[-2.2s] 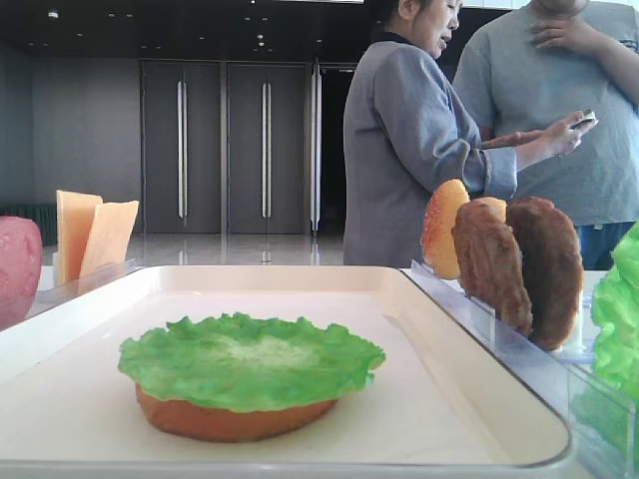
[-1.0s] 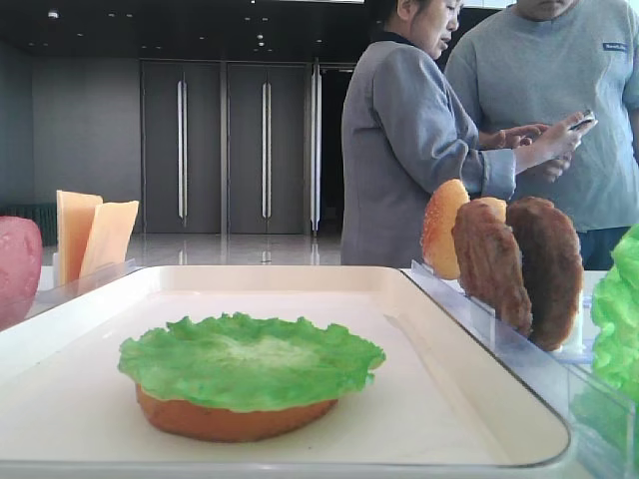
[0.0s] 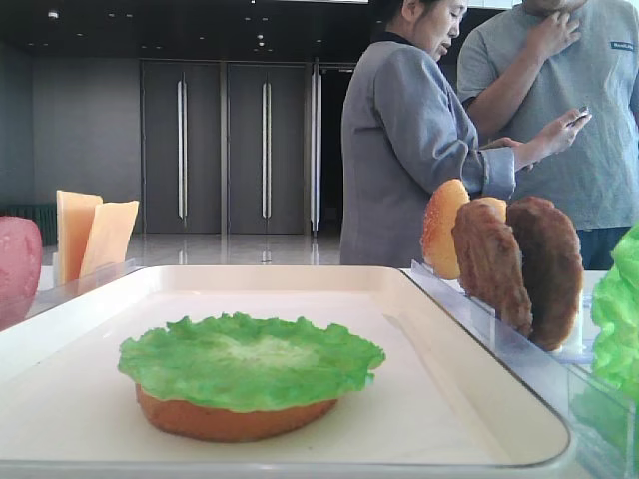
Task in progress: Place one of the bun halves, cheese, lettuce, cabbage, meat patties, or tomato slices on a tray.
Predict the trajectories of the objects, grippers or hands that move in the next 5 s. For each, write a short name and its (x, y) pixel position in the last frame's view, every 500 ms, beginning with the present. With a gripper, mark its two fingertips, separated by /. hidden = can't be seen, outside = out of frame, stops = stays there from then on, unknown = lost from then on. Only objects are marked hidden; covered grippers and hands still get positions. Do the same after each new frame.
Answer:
black robot gripper: outside outside outside outside outside outside outside (2, 107)/(0, 107) (52, 136)/(0, 136) (78, 163)/(0, 163) (85, 195)/(0, 195)

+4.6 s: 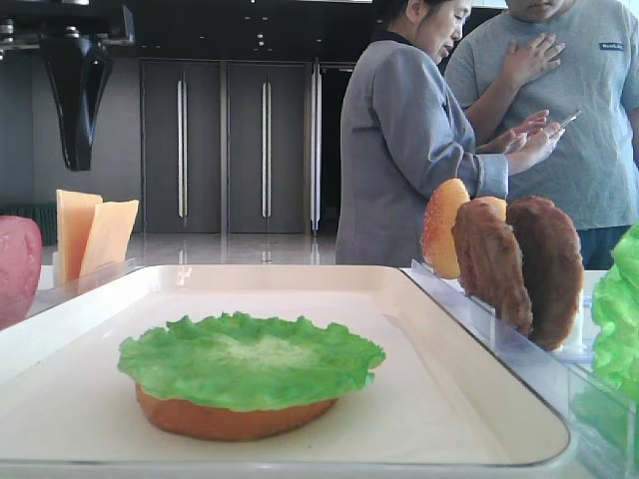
red tomato slice: (8, 271) (8, 271) (8, 271) (8, 271) (8, 271) (8, 271) (8, 271) (6, 272) (8, 261) (9, 224) (5, 176)
black robot gripper: (79, 169)/(0, 169) (87, 204)/(0, 204) (83, 212)/(0, 212) (76, 223)/(0, 223) (67, 230)/(0, 230) (66, 238)/(0, 238) (34, 241)/(0, 240) (9, 240)/(0, 238) (2, 225)/(0, 224) outside outside

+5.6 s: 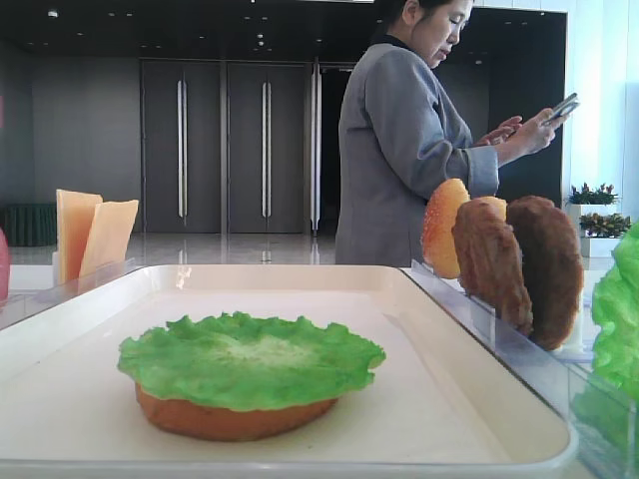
red tomato slice: (0, 115) hidden (15, 102) (177, 88) (216, 151) (248, 210) (261, 236) (267, 249) (263, 270) (263, 284) (267, 290)
black robot gripper: outside outside outside (141, 23)/(93, 49) (169, 91)/(125, 125) (208, 160)/(170, 192) (223, 189)/(189, 220) (231, 204)/(199, 234) (227, 225)/(195, 255) (228, 238)/(195, 269) (232, 243)/(200, 275)

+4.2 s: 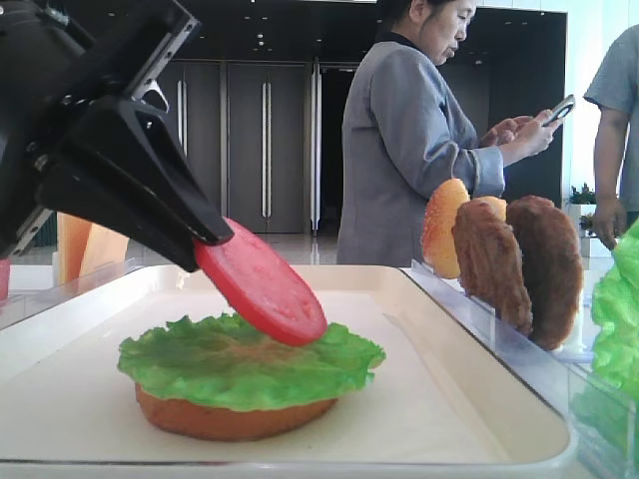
red tomato slice: (261, 281) (265, 287) (270, 292) (265, 298) (259, 307) (250, 323) (243, 342) stops
black robot gripper: (226, 236)/(193, 266) (230, 241)/(197, 272) (235, 245)/(202, 277) (230, 251)/(196, 285) (223, 259)/(186, 296) (218, 260)/(148, 327) (199, 264)/(94, 358) (195, 205)/(97, 293) (223, 73)/(150, 141) (141, 75)/(96, 111) (18, 136)/(0, 138)

